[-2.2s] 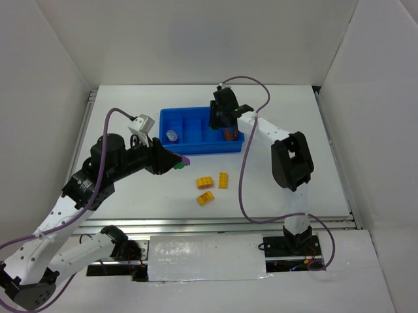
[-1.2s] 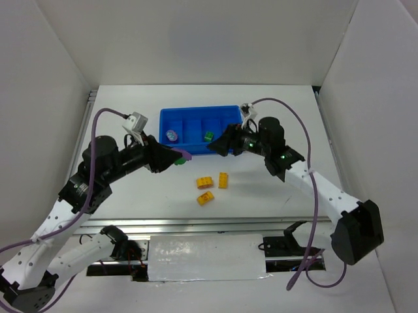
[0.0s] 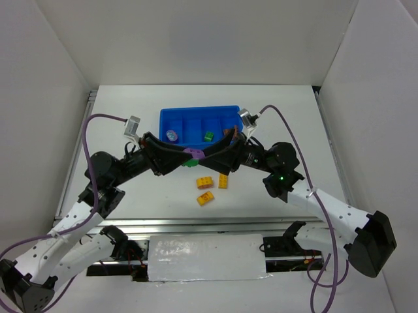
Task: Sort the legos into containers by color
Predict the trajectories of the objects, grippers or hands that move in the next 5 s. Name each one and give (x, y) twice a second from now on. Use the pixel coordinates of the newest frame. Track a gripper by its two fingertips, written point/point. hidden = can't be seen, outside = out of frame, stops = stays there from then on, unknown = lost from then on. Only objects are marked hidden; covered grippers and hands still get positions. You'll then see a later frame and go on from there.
purple lobed lego piece: (194, 154) (195, 156) (198, 162) (207, 172) (198, 172) (197, 173) (197, 176) (197, 174) (199, 157) (199, 147) (198, 146)
flat green lego piece: (190, 162) (192, 165) (196, 171) (207, 182) (197, 181) (196, 183) (197, 185) (196, 184) (200, 166) (202, 155) (201, 155)
left gripper: (192, 157)/(190, 153) (192, 158)/(188, 151) (191, 162)/(184, 146) (199, 177)/(197, 161) (199, 179)/(198, 167) (199, 180)/(198, 171) (198, 180)/(198, 173) (198, 179)/(198, 172) (201, 162)/(198, 155) (201, 152)/(197, 146) (199, 151)/(196, 145)
right gripper: (201, 153)/(199, 162) (200, 155)/(199, 162) (203, 158)/(202, 166) (211, 167)/(211, 176) (200, 167)/(200, 175) (199, 170)/(199, 178) (200, 172)/(199, 180) (199, 171)/(199, 179) (216, 147)/(207, 161) (207, 146)/(203, 157) (206, 148)/(203, 158)

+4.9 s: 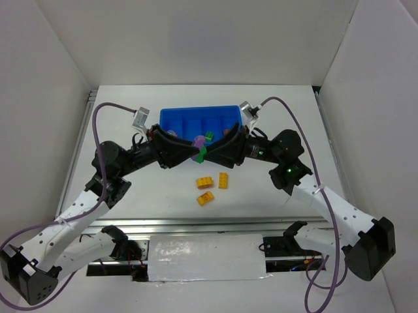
purple lobed lego piece: (198, 146) (198, 146) (198, 147) (196, 148) (183, 139) (160, 120) (158, 87) (158, 101) (162, 110) (166, 116) (169, 118)
flat green lego piece: (201, 155) (201, 155) (201, 155) (207, 156) (211, 130) (220, 125) (225, 105) (218, 113) (217, 121) (215, 127) (214, 128)
left gripper: (199, 151)/(196, 145) (199, 151)/(196, 145) (200, 152)/(197, 145) (198, 153)/(195, 146) (186, 143)/(182, 137) (165, 124)/(163, 120) (157, 97)/(163, 91) (156, 106)/(162, 101) (159, 113)/(166, 107) (163, 118)/(171, 115) (165, 120)/(175, 117)
right gripper: (206, 147)/(203, 157) (204, 151)/(201, 160) (203, 152)/(200, 158) (208, 154)/(205, 162) (208, 130)/(211, 136) (215, 127)/(222, 132) (221, 107)/(228, 111) (214, 114)/(221, 115) (214, 122)/(221, 123) (210, 127)/(219, 127) (205, 124)/(221, 125)

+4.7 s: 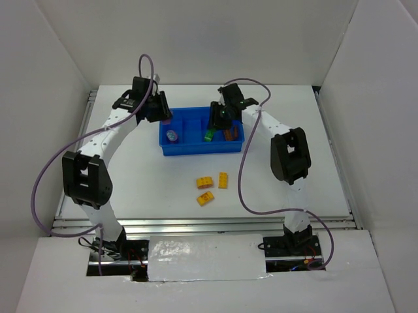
purple lobed lego piece: (167, 118) (170, 119) (171, 122) (173, 129) stops
long flat yellow brick: (223, 181) (223, 181) (223, 181) (223, 181) (223, 181) (223, 181) (223, 181) (223, 181) (218, 161) (205, 134) (198, 124)
left gripper: (163, 120)/(172, 117) (166, 119)/(176, 117) (167, 121)/(177, 119) (165, 123)/(178, 121) (160, 118)/(179, 114) (151, 114)/(169, 109) (145, 121)/(162, 116) (141, 128)/(160, 123) (150, 136)/(168, 132) (158, 146)/(175, 143) (158, 151)/(175, 148)
right gripper: (208, 128)/(217, 128) (203, 122)/(223, 124) (205, 118)/(225, 120) (207, 119)/(227, 121) (208, 124)/(229, 126) (215, 158)/(237, 158) (217, 174)/(236, 174) (217, 181)/(230, 181) (213, 161)/(224, 161) (201, 133)/(211, 134) (193, 125)/(203, 124)

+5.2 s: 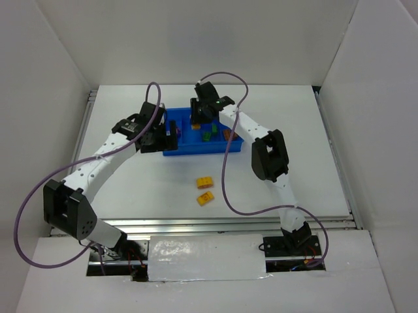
long flat yellow brick: (196, 123) (188, 134) (187, 134) (187, 134) (187, 134) (187, 134) hidden (187, 134) (187, 134) (186, 135) hidden
rounded yellow brick: (204, 183) (204, 183) (204, 183) (204, 183) (204, 183) (202, 181) (199, 173) (193, 130) (189, 116) (193, 124) (194, 125)
left gripper: (159, 151)/(176, 149) (166, 155)/(182, 153) (196, 173)/(218, 181) (198, 173)/(215, 183) (197, 175)/(211, 186) (195, 177)/(205, 185) (195, 169)/(204, 175) (188, 129)/(198, 131) (184, 115)/(194, 115) (181, 119)/(199, 119) (183, 164)/(202, 172)
right gripper: (191, 124)/(201, 123) (191, 115)/(209, 116) (243, 126)/(261, 134) (241, 134)/(257, 143) (239, 136)/(255, 146) (239, 133)/(256, 143) (238, 130)/(256, 140) (237, 127)/(256, 137) (235, 125)/(255, 134) (235, 125)/(254, 134) (249, 122)/(269, 134)

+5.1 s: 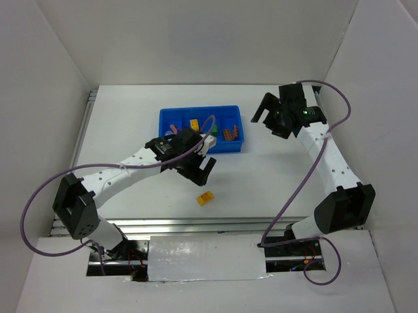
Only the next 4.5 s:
yellow brick with orange print: (205, 198) (205, 198) (204, 198) (201, 185) (195, 142) (190, 128) (193, 135) stops
left gripper: (184, 175)/(202, 185) (192, 188)/(208, 199) (196, 194)/(209, 204) (196, 183)/(205, 187) (190, 141)/(200, 142) (186, 128)/(195, 127) (182, 123)/(200, 121) (167, 111)/(186, 107) (136, 136)/(153, 131) (102, 173)/(119, 165)
right gripper: (252, 121)/(272, 134) (254, 130)/(275, 141) (255, 132)/(276, 143) (255, 129)/(275, 140) (254, 123)/(274, 135) (252, 119)/(271, 132) (249, 118)/(268, 131) (251, 116)/(270, 126) (264, 131)/(277, 143) (279, 155)/(285, 171)

